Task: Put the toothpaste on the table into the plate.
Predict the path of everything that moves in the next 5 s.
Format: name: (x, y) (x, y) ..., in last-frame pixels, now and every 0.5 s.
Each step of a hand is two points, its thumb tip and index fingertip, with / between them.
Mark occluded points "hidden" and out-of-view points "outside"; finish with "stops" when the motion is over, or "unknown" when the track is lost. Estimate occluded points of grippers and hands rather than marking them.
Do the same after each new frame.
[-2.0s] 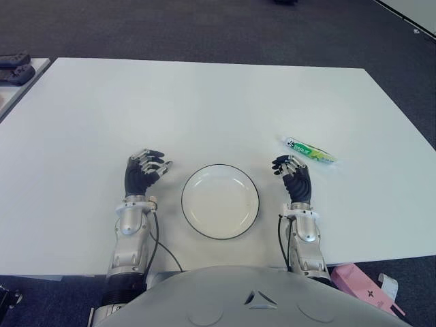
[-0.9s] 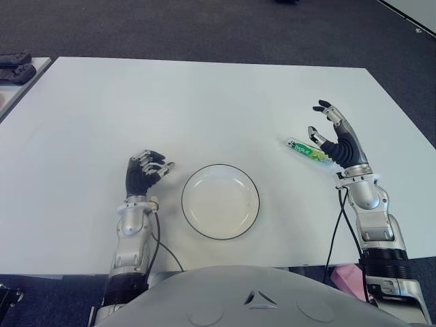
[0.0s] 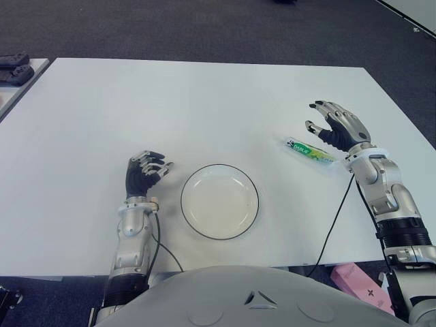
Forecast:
green and white toothpaste tube: (309, 150) (309, 150) (309, 150) (308, 150) (307, 149) (308, 149) (310, 148) (312, 148) (312, 146) (312, 142) (311, 133)
right robot hand: (307, 122)/(309, 106) (297, 128)/(298, 113) (290, 140)/(296, 127) (292, 150)/(292, 136) (290, 151)/(291, 137) (291, 150)/(292, 137) (294, 148)/(293, 138) (296, 146)/(294, 138) (297, 145)/(294, 138) (297, 142)/(294, 134) (297, 135)/(293, 126)

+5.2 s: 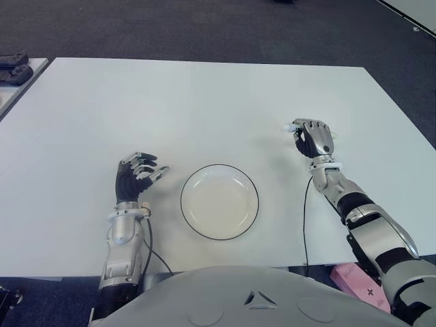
green and white toothpaste tube: (311, 130) (295, 123) (279, 116) (252, 140) (235, 162) (228, 173) (223, 182) (224, 189) (223, 199) stops
right robot hand: (296, 132)/(293, 123) (281, 129)/(275, 119) (266, 127)/(257, 115) (242, 153)/(228, 141) (229, 176)/(214, 168) (224, 187)/(209, 182) (220, 197)/(205, 193) (222, 205)/(204, 194) (226, 222)/(197, 191) (229, 224)/(198, 184) (236, 211)/(209, 161)

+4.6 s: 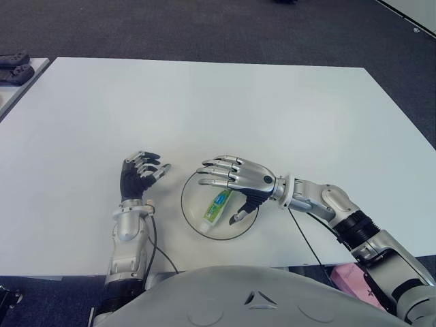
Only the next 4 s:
right robot hand: (230, 223)/(198, 182) (238, 208)/(212, 155) (262, 152)/(257, 127) (285, 136)/(282, 125) (298, 141)/(289, 135) (295, 147)/(286, 144) (291, 152)/(283, 149) (288, 155)/(279, 151) (285, 157)/(277, 153)

